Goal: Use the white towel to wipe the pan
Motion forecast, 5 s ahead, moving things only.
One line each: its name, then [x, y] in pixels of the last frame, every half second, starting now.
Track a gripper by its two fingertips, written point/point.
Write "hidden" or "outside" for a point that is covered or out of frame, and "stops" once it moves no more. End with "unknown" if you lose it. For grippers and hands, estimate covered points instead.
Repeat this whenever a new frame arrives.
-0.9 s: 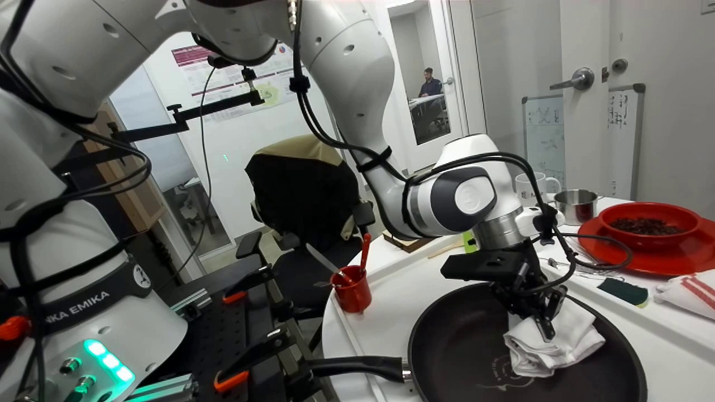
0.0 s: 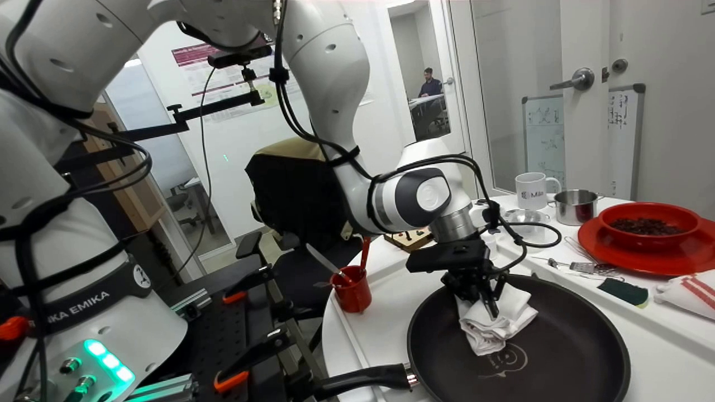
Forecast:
white towel: [495, 319] [507, 342] [519, 365] [529, 386] [527, 374] [506, 349] [489, 319] [485, 277] [457, 238] [435, 250] [438, 268]
gripper: [493, 317]/[486, 317] [469, 336]/[462, 335] [488, 368]/[479, 367] [527, 392]/[518, 388] [531, 386]/[521, 383] [495, 337]/[487, 337] [485, 321]/[478, 321] [493, 266]/[487, 267] [452, 226]/[447, 228] [435, 242]/[430, 244] [442, 255]/[427, 259]

